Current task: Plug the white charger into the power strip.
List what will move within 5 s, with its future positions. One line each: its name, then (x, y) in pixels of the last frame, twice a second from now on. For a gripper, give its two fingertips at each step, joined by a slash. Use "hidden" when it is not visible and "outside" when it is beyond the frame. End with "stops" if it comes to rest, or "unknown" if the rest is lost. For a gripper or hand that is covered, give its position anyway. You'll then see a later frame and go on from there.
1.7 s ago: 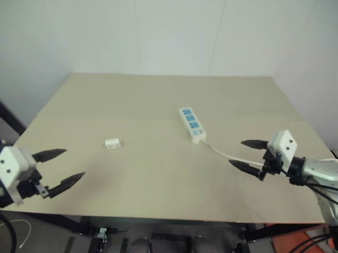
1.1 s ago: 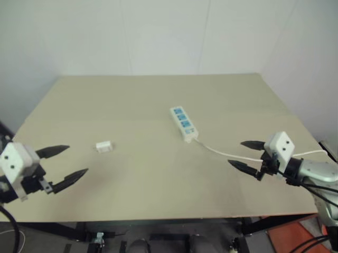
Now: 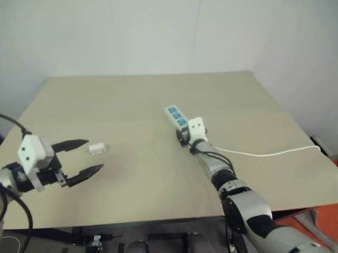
white power strip with blue sockets: (178, 122) (168, 131) (157, 139) (150, 159) (147, 169) (145, 168) (144, 166) (144, 166) (145, 166) (145, 166) (145, 169)
white charger: (97, 149) (94, 150) (90, 151) (89, 152) (90, 152) (89, 152) (88, 152) (88, 152) (91, 151) (93, 149) (127, 137)
left gripper: (89, 141)/(104, 164) (88, 139)/(103, 164) (87, 138)/(102, 163) (90, 133)/(102, 158) (94, 124)/(100, 149) (95, 126)/(94, 147) (95, 136)/(94, 154) (96, 144)/(96, 161) (97, 146)/(97, 160) (97, 144)/(97, 154) (130, 131)/(133, 141)
right gripper: (192, 124)/(176, 130) (184, 132)/(171, 141) (175, 139)/(166, 153) (169, 153)/(164, 171) (166, 159)/(163, 179) stops

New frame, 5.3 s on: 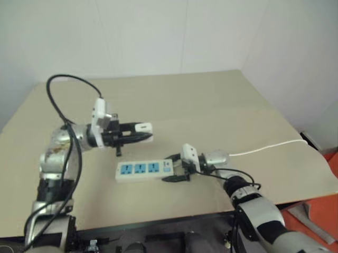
white charger: (144, 132) (149, 150) (152, 162) (153, 166) (155, 168) (155, 167) (154, 168) (154, 169) stops
left gripper: (148, 125)/(153, 134) (153, 142)/(158, 153) (154, 155)/(159, 166) (155, 159)/(160, 169) (158, 160)/(162, 171) (158, 159)/(162, 169) (156, 160)/(161, 171) (156, 162)/(161, 172) (156, 163)/(160, 173) (153, 164)/(157, 178) (146, 163)/(147, 184)

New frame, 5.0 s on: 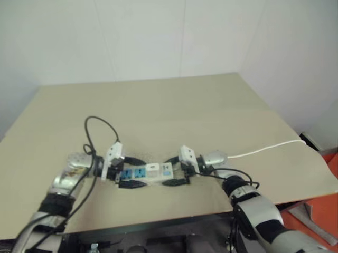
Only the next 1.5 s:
white power strip with blue sockets: (145, 174) (147, 173) (149, 172) (151, 171)
white charger: (153, 170) (155, 169) (158, 168) (160, 167)
left gripper: (146, 163)/(147, 184) (132, 158)/(133, 180) (118, 158)/(120, 181) (107, 157)/(110, 181)
right gripper: (163, 163)/(162, 183) (182, 158)/(179, 180) (205, 154)/(202, 175) (226, 146)/(221, 167)

